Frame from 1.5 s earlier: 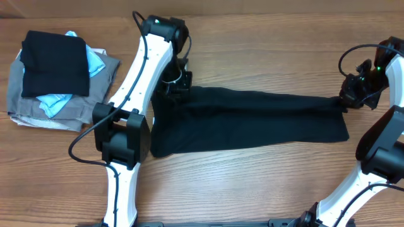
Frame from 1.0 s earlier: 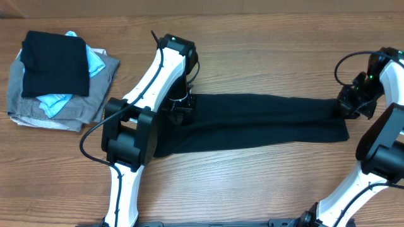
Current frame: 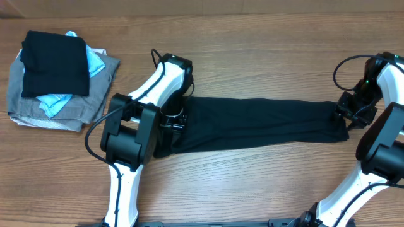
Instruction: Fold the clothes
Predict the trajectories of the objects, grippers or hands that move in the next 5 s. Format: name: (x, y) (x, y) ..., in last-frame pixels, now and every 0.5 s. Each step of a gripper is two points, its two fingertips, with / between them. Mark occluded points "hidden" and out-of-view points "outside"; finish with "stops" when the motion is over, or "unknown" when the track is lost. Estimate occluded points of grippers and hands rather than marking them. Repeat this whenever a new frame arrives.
black shirt: (241, 124) (241, 124) (241, 124) (241, 124) (237, 117) (226, 100) stops
robot's left gripper: (161, 142)/(172, 144) (177, 110)/(177, 110) (188, 130)/(188, 130) (188, 136)/(188, 136) (179, 125)/(179, 125) (168, 107)/(168, 107) (161, 82)/(164, 82) (159, 91)/(164, 91) (159, 91)/(164, 91) (158, 91)/(163, 91) (132, 90)/(161, 84)
robot's right gripper: (333, 122)/(346, 129) (339, 100)/(347, 104) (307, 112)/(307, 112) (294, 130)/(294, 130) (285, 122)/(286, 122) (270, 109)/(272, 109) (287, 92)/(290, 93) (309, 102)/(311, 103) (310, 120)/(310, 120) (308, 101)/(308, 102) (256, 90)/(257, 90)

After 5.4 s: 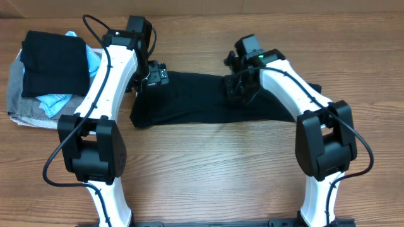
robot's right gripper: (224, 97)/(226, 97) (223, 100)/(225, 100) (230, 114)/(231, 114) (234, 121)/(234, 121) (250, 104)/(251, 104) (263, 116)/(263, 116) (272, 115)/(273, 115) (312, 105)/(319, 111) (322, 106)/(328, 112) (316, 110)/(321, 116) (316, 109)/(316, 109)

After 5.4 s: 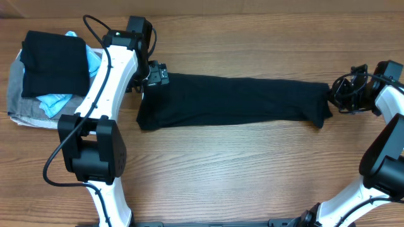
robot's right gripper: (323, 95)/(323, 95) (323, 92)/(324, 93) (316, 91)/(318, 92) (321, 87)/(323, 88) (321, 87)/(328, 91) (317, 95)/(317, 95) (317, 119)/(317, 119) (321, 90)/(335, 100) (328, 85)/(347, 92) (317, 100)/(334, 107) (314, 100)/(330, 105)

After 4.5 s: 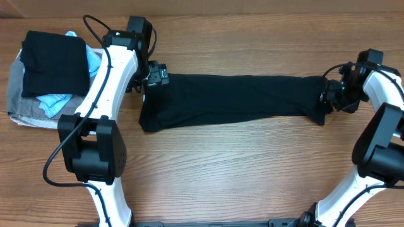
black shirt: (229, 100) (229, 100) (236, 100) (248, 100) (260, 101) (246, 101) (243, 101) stops
robot's right gripper: (317, 100)/(334, 107) (314, 100)/(330, 105) (321, 105)/(321, 105) (355, 110)/(355, 111) (349, 85)/(350, 86) (291, 87)/(291, 87) (262, 101)/(263, 101) (256, 98)/(259, 98) (245, 93)/(260, 96) (266, 91)/(267, 91) (253, 118)/(253, 118)

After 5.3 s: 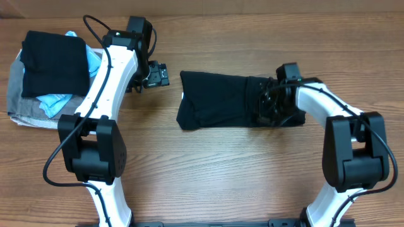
black shirt: (241, 101) (241, 101) (241, 101) (241, 101) (241, 101) (241, 101) (241, 101) (241, 101) (255, 100) (269, 100) (283, 99)
robot's right gripper: (253, 119)/(253, 119) (256, 78)/(256, 78) (247, 86)/(248, 86) (249, 82)/(251, 82) (242, 110)/(243, 110) (243, 105)/(246, 106) (302, 92)/(315, 98) (295, 105)/(307, 110) (294, 110)/(300, 113) (310, 109)/(310, 109) (338, 85)/(338, 85)

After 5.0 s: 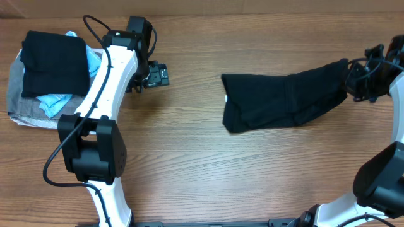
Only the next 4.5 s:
black shirt: (283, 99) (271, 101) (258, 102) (249, 104) (244, 105) (243, 105) (234, 104) stops
robot's right gripper: (338, 85)/(338, 85) (298, 78)/(298, 78) (259, 91)/(259, 91) (238, 96)/(238, 96) (232, 99)/(232, 99) (228, 101)/(231, 100) (216, 101)/(223, 101) (216, 100)/(221, 100) (209, 107)/(209, 107) (209, 103)/(209, 103)

